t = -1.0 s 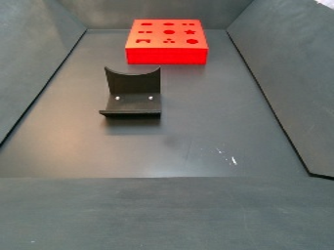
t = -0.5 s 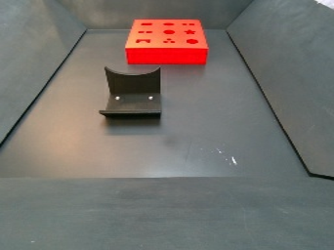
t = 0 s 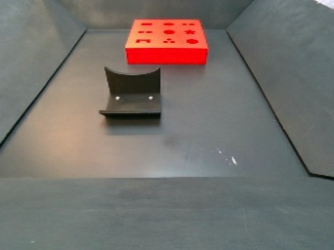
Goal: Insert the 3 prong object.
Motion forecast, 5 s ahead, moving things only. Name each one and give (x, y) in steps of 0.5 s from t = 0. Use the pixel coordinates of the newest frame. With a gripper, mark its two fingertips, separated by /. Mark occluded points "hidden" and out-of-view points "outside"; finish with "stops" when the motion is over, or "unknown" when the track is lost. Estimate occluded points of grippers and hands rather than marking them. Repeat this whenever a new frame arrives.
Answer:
brown three-prong peg: hidden hidden hidden hidden hidden hidden hidden hidden hidden (168, 5) (168, 13)

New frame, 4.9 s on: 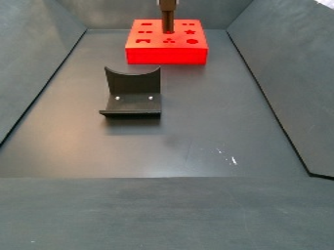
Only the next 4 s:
brown three-prong peg: (168, 11) (169, 20) (169, 22) (169, 25) (168, 28) (168, 32) stops
robot gripper: (158, 5)/(177, 5) (159, 14)/(178, 14) (159, 16)/(178, 16) (160, 19)/(178, 19) (160, 22)/(177, 22) (160, 27)/(177, 26) (160, 31)/(177, 30) stops

